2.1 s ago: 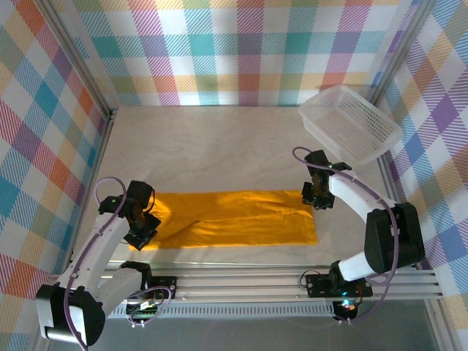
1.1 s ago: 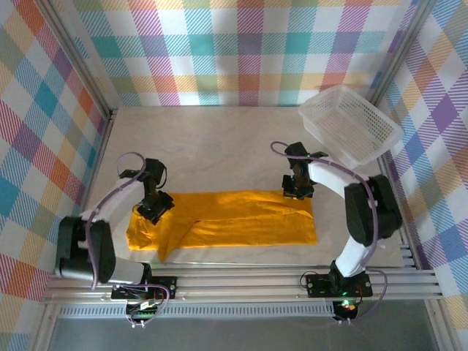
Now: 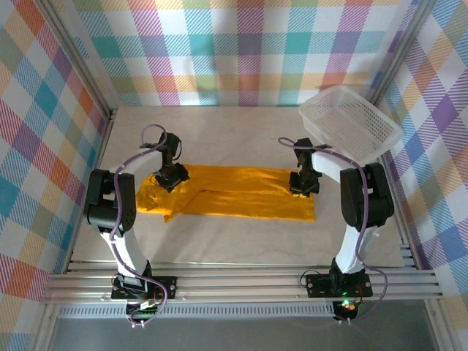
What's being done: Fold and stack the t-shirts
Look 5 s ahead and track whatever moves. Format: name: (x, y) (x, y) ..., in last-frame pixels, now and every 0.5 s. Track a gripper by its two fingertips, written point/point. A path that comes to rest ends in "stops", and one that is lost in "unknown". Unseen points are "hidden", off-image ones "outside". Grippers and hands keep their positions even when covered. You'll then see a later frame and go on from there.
orange t-shirt: (225, 192) (225, 193) (225, 193) (225, 193) (225, 193) (225, 193) (225, 193) (225, 192) (224, 191) (225, 186) (233, 178)
robot's left gripper: (176, 188)/(184, 182) (189, 202)/(195, 198) (203, 210)/(210, 205) (174, 197)/(179, 191) (153, 204)/(160, 197) (156, 198)/(160, 195) (154, 185)/(154, 185) (147, 179)/(152, 176) (160, 190)/(163, 186) (168, 161)/(170, 158) (225, 121)/(227, 114)
robot's right gripper: (297, 195)/(299, 195) (298, 196)/(300, 196) (298, 196)/(300, 196) (298, 193)/(301, 194) (294, 191)/(301, 192) (294, 192)/(300, 193) (294, 193)/(301, 194) (294, 192)/(300, 194) (292, 172)/(297, 173) (292, 192)/(296, 192) (252, 225)/(257, 226)

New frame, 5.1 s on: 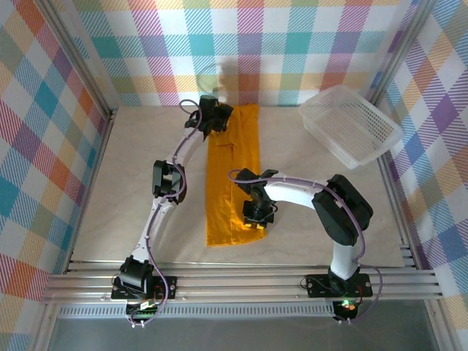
orange t-shirt: (234, 177) (234, 177) (233, 177) (233, 176) (234, 172) (234, 160) (235, 152) (235, 150) (234, 149) (236, 156) (238, 172)
robot's left gripper: (227, 120)/(230, 110) (197, 136)/(203, 127) (196, 251)/(207, 242) (206, 244)/(207, 243) (208, 239)/(208, 238) (211, 177)/(211, 177) (209, 150)/(209, 150) (198, 183)/(206, 171) (210, 197)/(214, 188) (214, 183)/(214, 183) (208, 216)/(209, 215)
robot's right gripper: (250, 224)/(257, 226) (270, 230)/(280, 233) (255, 239)/(263, 241) (257, 239)/(257, 239) (257, 241)/(257, 241) (255, 179)/(255, 180) (255, 152)/(255, 152) (261, 162)/(271, 168) (254, 189)/(262, 194) (256, 184)/(256, 184) (259, 220)/(259, 220)

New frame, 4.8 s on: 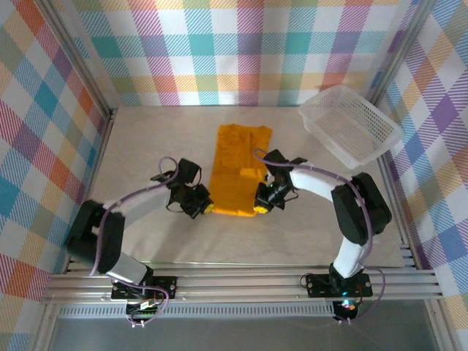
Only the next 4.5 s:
orange t-shirt: (238, 170) (237, 175) (237, 164) (237, 162) (237, 161) (217, 153) (151, 132) (144, 129) stops
robot's left gripper: (211, 207)/(211, 207) (209, 195)/(210, 194) (213, 139)/(217, 132) (220, 166)/(228, 153) (257, 193)/(261, 174) (243, 169)/(243, 168) (163, 144)/(163, 143) (158, 149)/(166, 127) (133, 166)/(155, 148) (133, 195)/(159, 188)
robot's right gripper: (257, 209)/(257, 209) (255, 198)/(255, 198) (255, 129)/(260, 135) (267, 145)/(275, 152) (282, 172)/(290, 179) (284, 173)/(291, 180) (282, 171)/(288, 178) (275, 153)/(291, 168) (292, 133)/(312, 147) (318, 176)/(344, 180)

